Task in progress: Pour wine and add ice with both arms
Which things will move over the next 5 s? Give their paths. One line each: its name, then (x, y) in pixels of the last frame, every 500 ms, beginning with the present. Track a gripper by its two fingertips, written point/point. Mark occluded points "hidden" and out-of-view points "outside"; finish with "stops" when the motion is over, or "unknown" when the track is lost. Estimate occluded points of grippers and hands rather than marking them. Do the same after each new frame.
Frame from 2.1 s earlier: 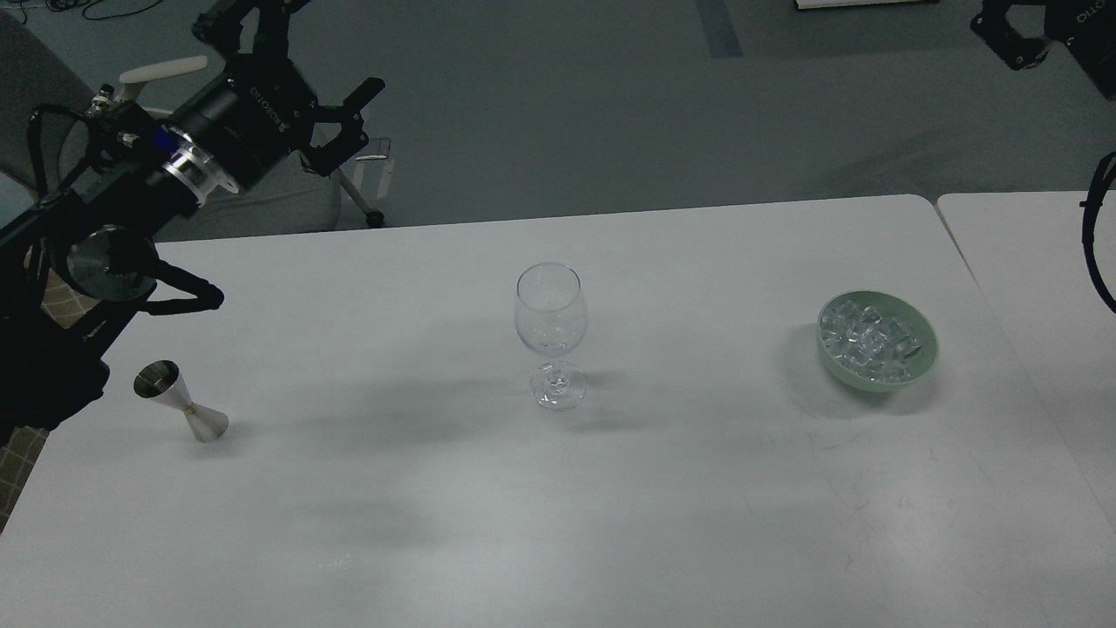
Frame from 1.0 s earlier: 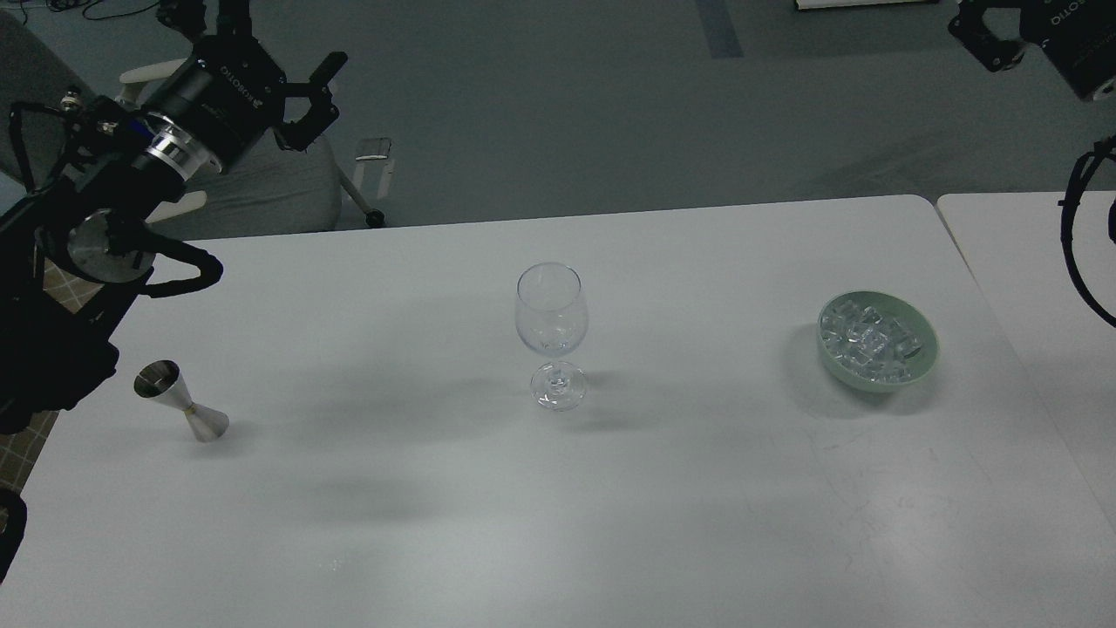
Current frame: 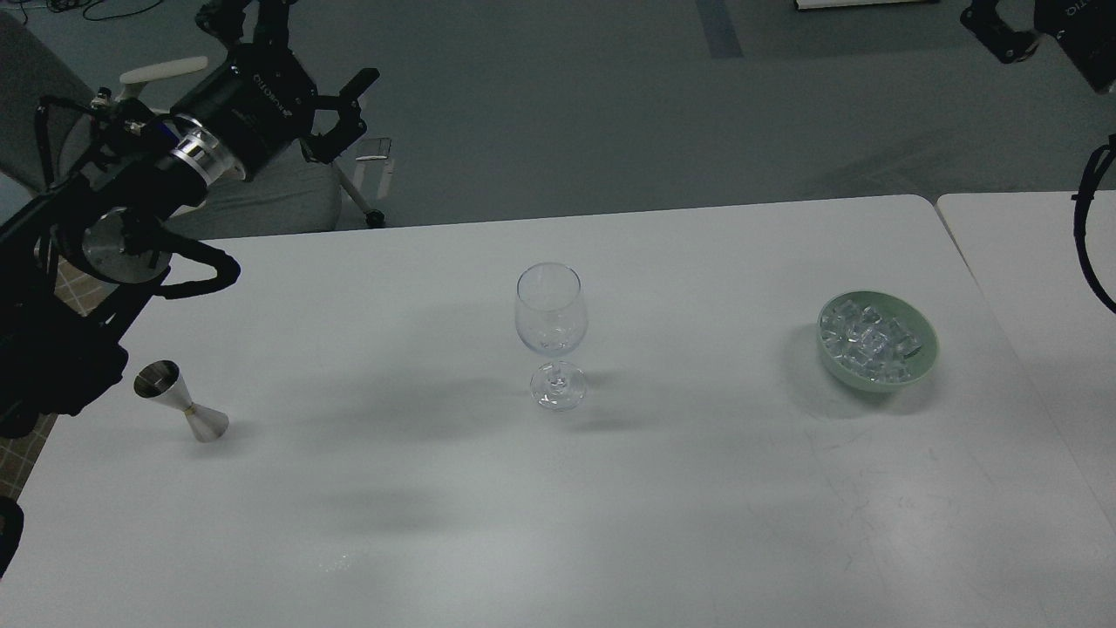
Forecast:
robot's left gripper: outside/(369, 65) outside/(362, 58) (178, 89)/(264, 161) (9, 245)/(122, 282) (31, 388)/(135, 400) (82, 428)/(180, 439) (113, 416)/(202, 424) (129, 394)/(214, 401) (130, 387)/(211, 392) (167, 387)/(217, 393) (169, 388)/(207, 392)

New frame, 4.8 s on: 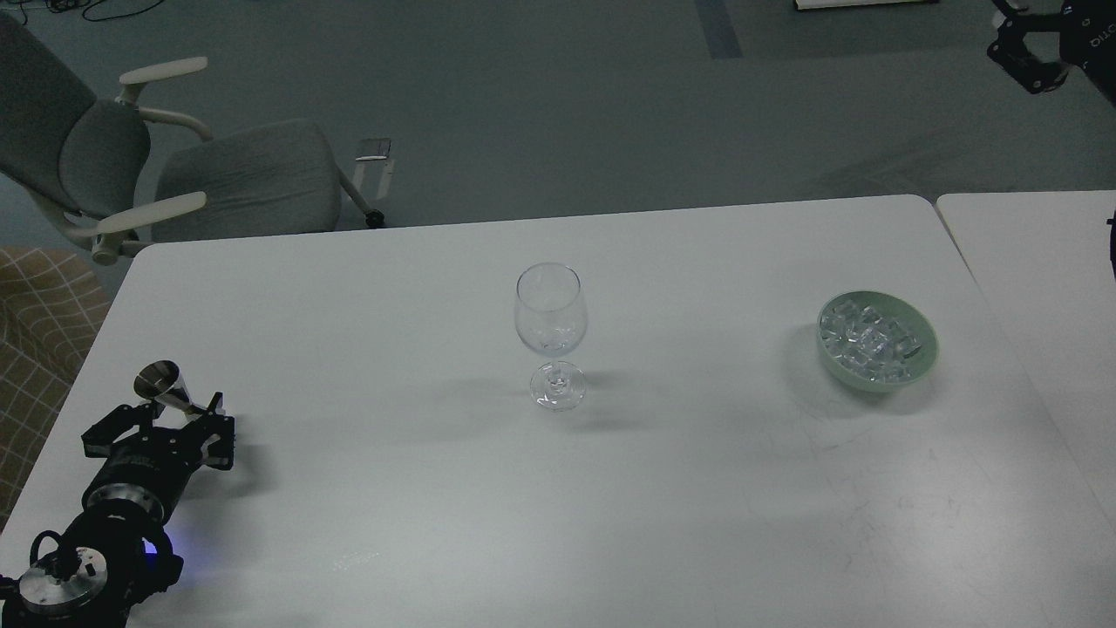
steel jigger: (183, 401) (185, 400) (188, 390) (187, 373) (204, 321) (233, 252) (278, 201) (328, 191) (386, 188) (450, 197) (474, 205)
robot's left gripper: (167, 390)/(211, 394) (174, 377)/(203, 380) (190, 379)/(197, 380) (191, 369)/(191, 369) (193, 310)/(193, 310) (231, 235)/(231, 235) (294, 193)/(294, 193) (348, 184)/(348, 184) (402, 186)/(402, 186) (472, 192)/(472, 192) (490, 195)/(490, 195)

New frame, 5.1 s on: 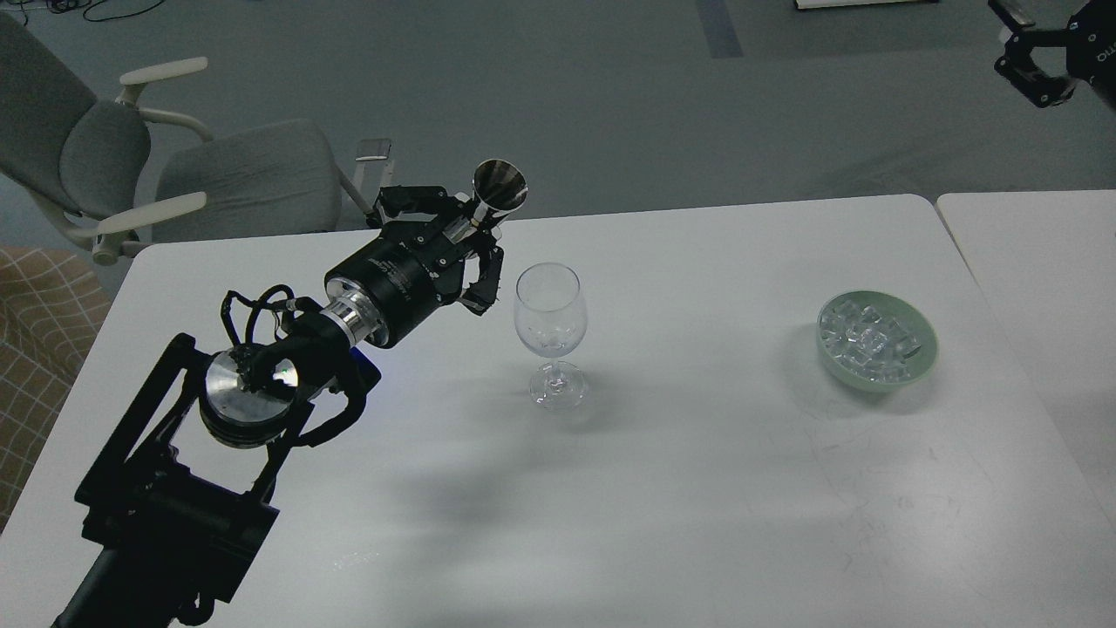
steel jigger: (478, 206) (486, 217) (490, 227) (492, 229) (493, 230) (489, 227) (486, 228) (480, 225) stops

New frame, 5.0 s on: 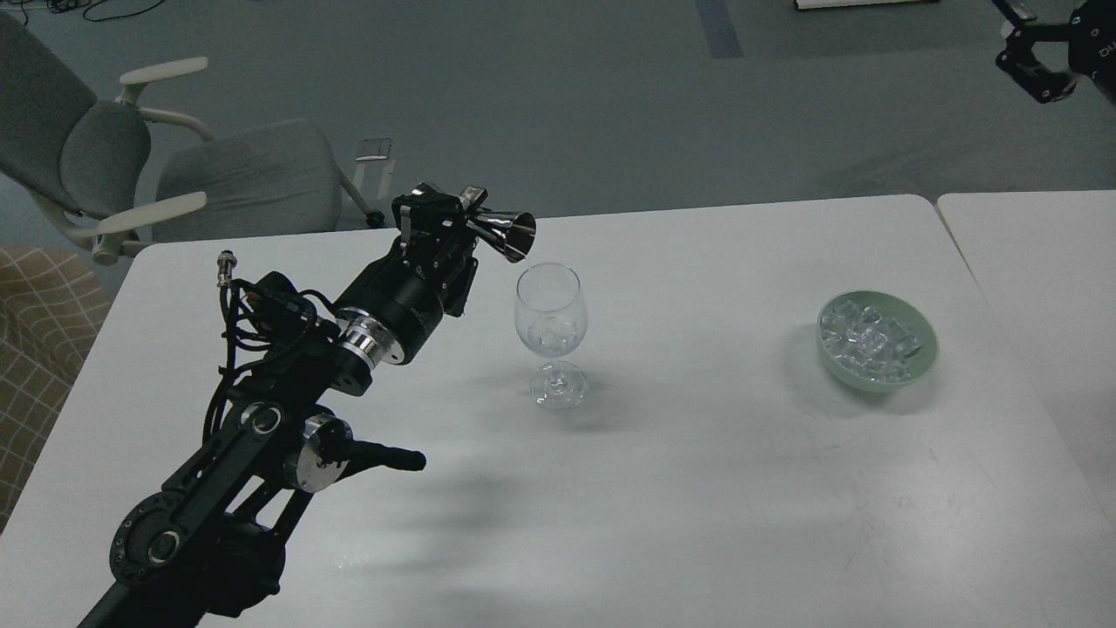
steel jigger: (473, 222) (466, 208) (476, 222) (470, 214) (477, 223) (455, 227) (365, 249) (287, 303) (284, 357) (276, 371) (274, 379)
robot's left gripper: (481, 198)/(481, 198) (473, 183)/(473, 183) (487, 198)/(487, 198) (482, 190)/(482, 190) (489, 200)/(489, 200) (468, 203)/(468, 203) (368, 220)/(368, 220) (305, 295)/(305, 295) (287, 344)/(295, 347) (273, 352)/(294, 360) (266, 354)/(295, 365)

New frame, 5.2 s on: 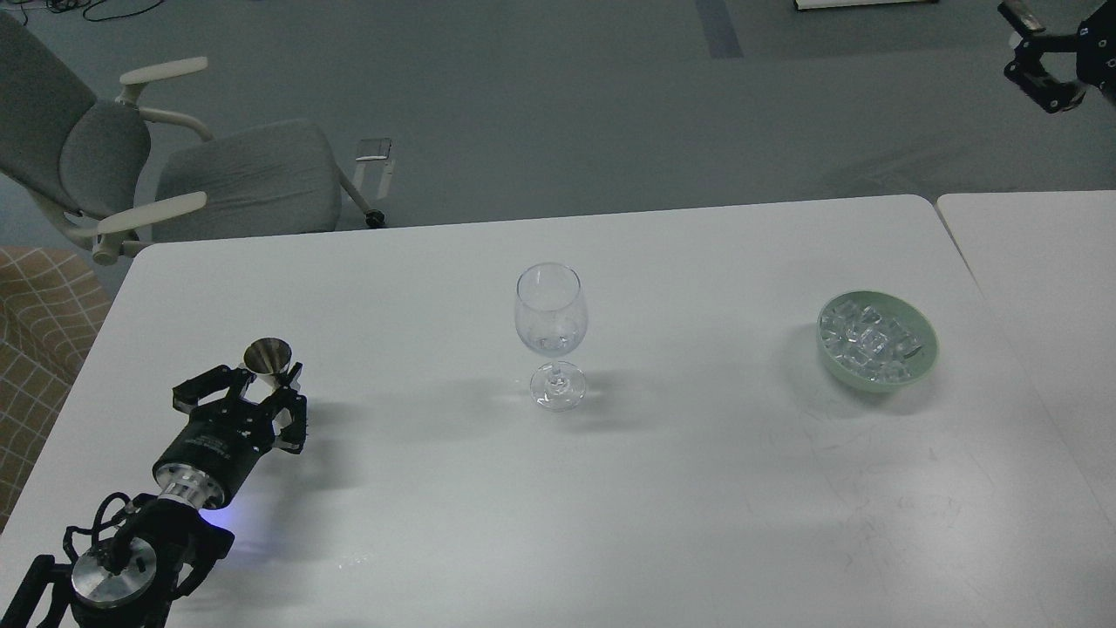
robot's left gripper: (261, 352)/(297, 366) (240, 348)/(308, 374) (230, 354)/(302, 383) (177, 412)/(253, 442) (32, 398)/(130, 426) (37, 160)/(146, 218) (101, 69)/(201, 136) (185, 48)/(268, 119) (163, 24)/(252, 91) (214, 29)/(297, 95) (246, 29)/(328, 95)
robot's right gripper: outside/(1013, 4) outside/(1012, 4) outside/(1012, 4) outside/(1018, 4) outside/(1029, 2) outside outside outside outside outside/(1062, 29) outside/(1107, 67)

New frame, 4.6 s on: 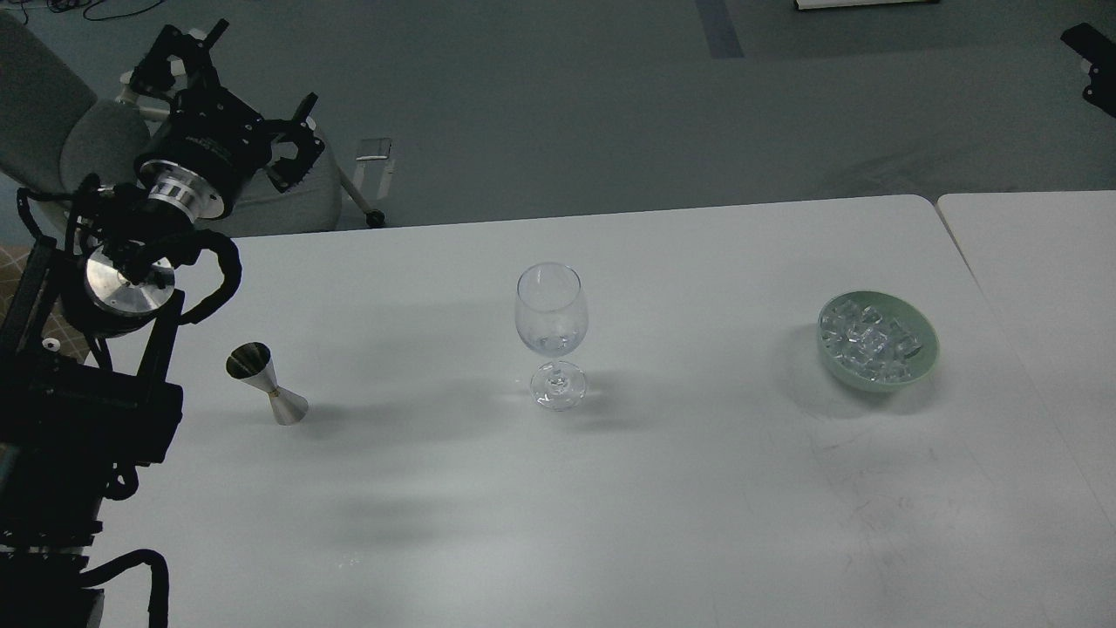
robot's left gripper: (225, 23)/(308, 91) (272, 36)/(353, 99) (290, 36)/(368, 100) stops
robot's right gripper: outside/(1085, 31) (1083, 33)/(1100, 86) (1000, 189)/(1064, 172) (943, 263)/(1003, 250) (910, 309)/(966, 297) (893, 315)/(949, 312) (881, 317)/(924, 317) (868, 327)/(909, 328) (856, 332)/(897, 333) (861, 340)/(901, 341) (853, 340)/(891, 343)

